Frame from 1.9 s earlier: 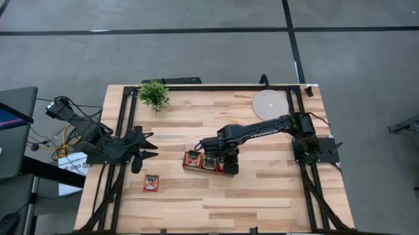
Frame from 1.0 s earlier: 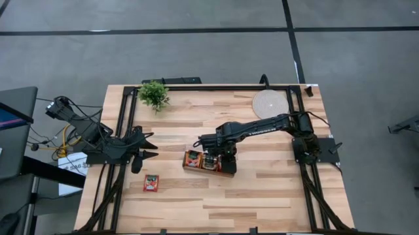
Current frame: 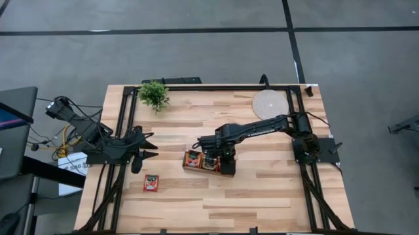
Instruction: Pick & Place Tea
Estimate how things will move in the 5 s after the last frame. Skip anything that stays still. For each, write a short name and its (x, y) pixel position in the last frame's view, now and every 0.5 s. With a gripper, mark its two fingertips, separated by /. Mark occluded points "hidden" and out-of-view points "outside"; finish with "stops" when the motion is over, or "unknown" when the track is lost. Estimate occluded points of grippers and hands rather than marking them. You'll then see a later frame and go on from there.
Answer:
robot's left gripper: (158, 149)/(159, 154) (158, 149)/(159, 154) (158, 148)/(159, 154) (159, 145)/(160, 150) (159, 145)/(160, 150) (159, 145)/(160, 150) (159, 145)/(160, 150) (158, 152)/(158, 158) (159, 163)/(159, 168) (149, 173)/(150, 178) (151, 173)/(151, 178)
robot's right gripper: (226, 162)/(226, 160) (227, 159)/(227, 159) (231, 162)/(231, 162) (232, 168)/(232, 168) (230, 167)/(230, 167) (230, 166)/(230, 166) (232, 167)/(232, 164) (240, 163)/(241, 159) (256, 153)/(258, 150) (261, 151)/(263, 148) (257, 154)/(258, 152)

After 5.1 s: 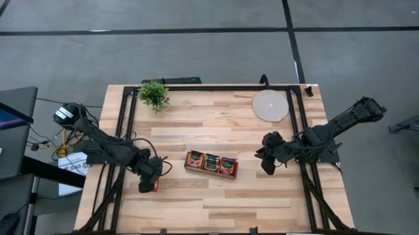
red tea packet: (151, 183) (151, 183) (151, 183) (151, 183) hidden hidden hidden hidden (198, 168) (227, 163) (237, 154)
robot's left gripper: (151, 173)/(152, 178) (152, 172)/(153, 177) (153, 173)/(154, 178) (154, 172)/(155, 177) (156, 171)/(156, 178) (155, 174)/(155, 180) (156, 176)/(156, 177) (162, 174)/(162, 174) (188, 166)/(188, 166) (228, 159)/(228, 159) (236, 149)/(236, 149)
robot's right gripper: (255, 155)/(256, 152) (260, 142)/(260, 139) (263, 144)/(262, 141) (262, 144)/(262, 142) (262, 144)/(262, 142) (262, 144)/(262, 142) (262, 144)/(262, 142) (263, 144)/(262, 141) (263, 140)/(262, 137) (255, 138)/(255, 135) (252, 148)/(251, 144)

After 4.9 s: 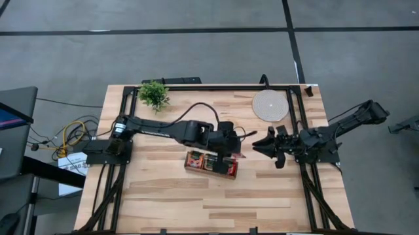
red tea packet: (237, 154) (237, 151) (237, 151) (237, 151) (238, 151) (238, 151) (237, 150) (227, 157) (229, 162) stops
robot's left gripper: (236, 151)/(236, 151) (237, 147)/(237, 147) (237, 146)/(237, 146) (237, 146)/(237, 146) (238, 146)/(238, 146) (238, 144)/(238, 147) (224, 137)/(224, 144) (202, 137)/(202, 144) (190, 143)/(190, 150) (174, 152)/(174, 159) (171, 155)/(171, 161)
robot's right gripper: (253, 148)/(252, 144) (243, 151)/(243, 144) (237, 151)/(238, 143) (237, 148)/(238, 146) (238, 147)/(238, 147) (238, 145)/(238, 145) (238, 144)/(238, 144) (232, 154)/(232, 154) (233, 164)/(233, 164) (232, 163)/(232, 163) (230, 160)/(230, 160)

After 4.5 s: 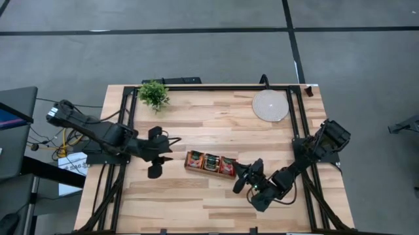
robot's right gripper: (232, 163)/(232, 163) (230, 160)/(230, 160) (230, 159)/(230, 159) (227, 162)/(228, 161) (227, 160)/(228, 159) (228, 160)/(228, 160) (229, 157)/(229, 157) (231, 157)/(231, 157) (230, 158)/(232, 156) (228, 162)/(229, 160) (220, 186)/(220, 186)

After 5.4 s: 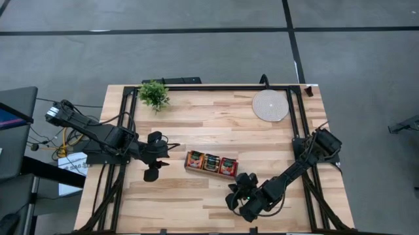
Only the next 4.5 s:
robot's left gripper: (170, 158)/(169, 165) (170, 158)/(169, 164) (170, 158)/(169, 164) (170, 158)/(169, 165) (171, 161)/(170, 167) (160, 144)/(158, 151) (148, 136)/(146, 142) (151, 136)/(149, 140) (151, 142)/(149, 147) (155, 151)/(152, 157)
robot's right gripper: (228, 186)/(228, 186) (230, 180)/(230, 180) (233, 177)/(233, 177) (234, 170)/(234, 170) (238, 172)/(238, 172) (261, 144)/(261, 144) (271, 137)/(271, 137) (275, 138)/(275, 138) (275, 143)/(275, 143) (284, 161)/(284, 161)

